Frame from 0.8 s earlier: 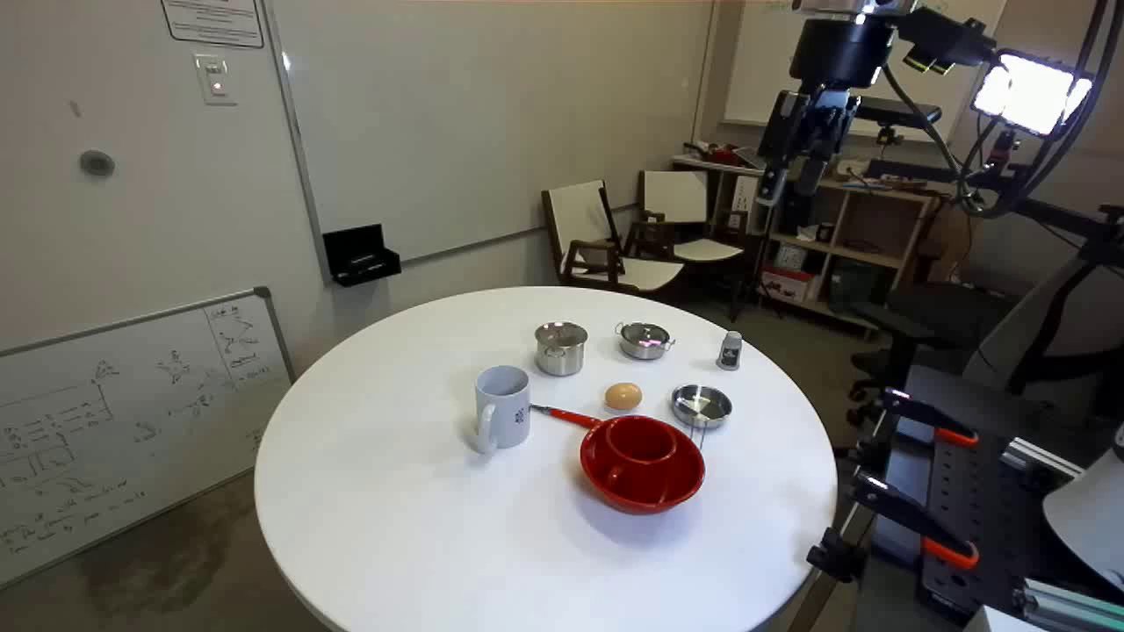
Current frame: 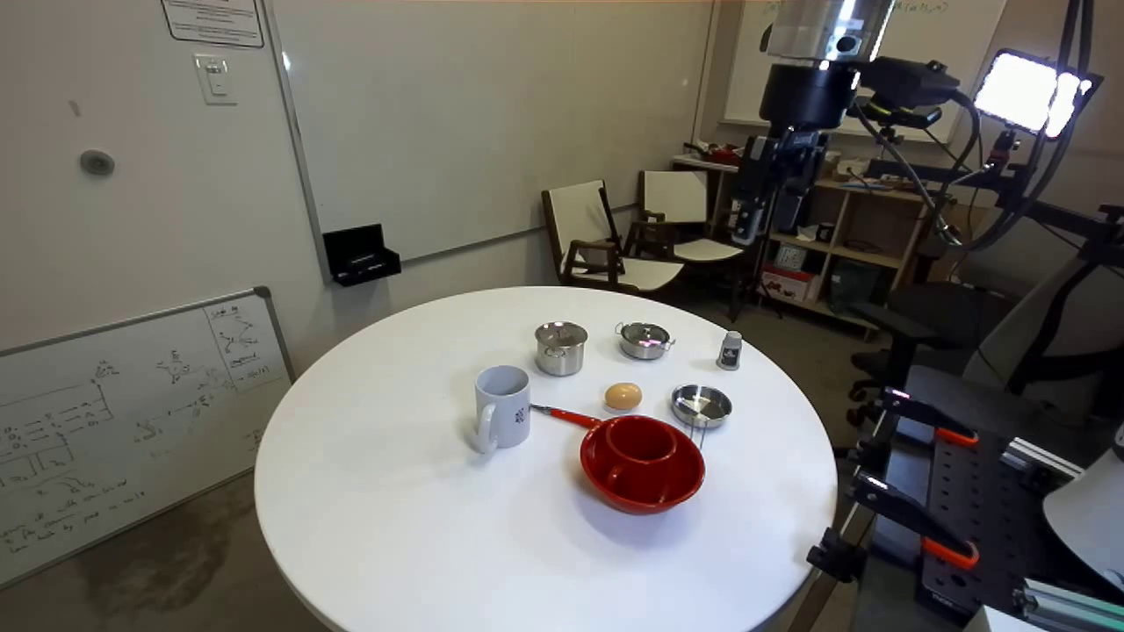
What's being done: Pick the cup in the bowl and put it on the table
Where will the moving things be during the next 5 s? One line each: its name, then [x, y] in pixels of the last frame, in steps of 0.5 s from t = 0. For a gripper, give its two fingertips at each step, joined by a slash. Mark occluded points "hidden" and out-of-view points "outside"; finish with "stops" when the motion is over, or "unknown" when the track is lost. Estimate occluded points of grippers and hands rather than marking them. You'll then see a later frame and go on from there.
red mug: [639, 462] [639, 462] [639, 462] [639, 462] [639, 462] [639, 462] [639, 462] [634, 457] [627, 440] [611, 399] [580, 383]
gripper: [776, 226]/[739, 241] [749, 290]/[704, 306] [729, 340]/[683, 361] [722, 349]/[677, 368] [701, 386]/[656, 403] [680, 413]/[635, 432] [674, 440]/[642, 453] [658, 442]/[654, 444] [653, 428]/[650, 429] [640, 374]/[637, 376] [604, 360]/[601, 362]

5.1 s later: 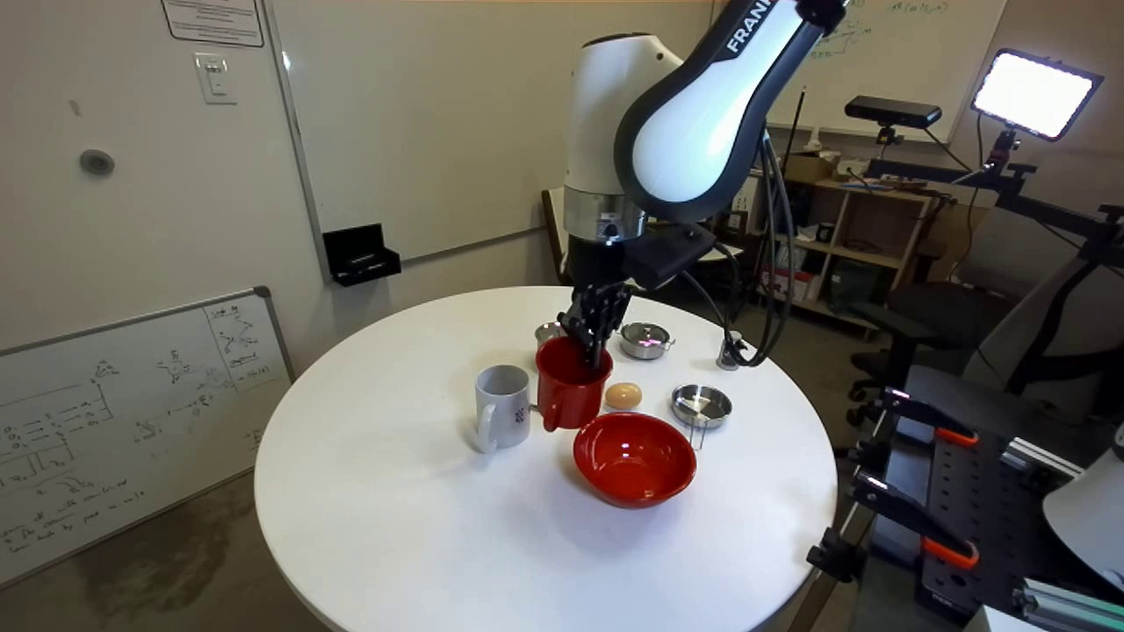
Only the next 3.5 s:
red mug: [571, 383] [542, 409] [539, 441] [541, 454] [539, 459] stops
gripper: [593, 363]/[590, 365] [558, 384]/[556, 387] [553, 412]/[552, 415] [555, 428]/[553, 430] [552, 431]/[550, 433] [550, 434]/[549, 437] [550, 429]/[545, 440] [554, 406]/[538, 434]

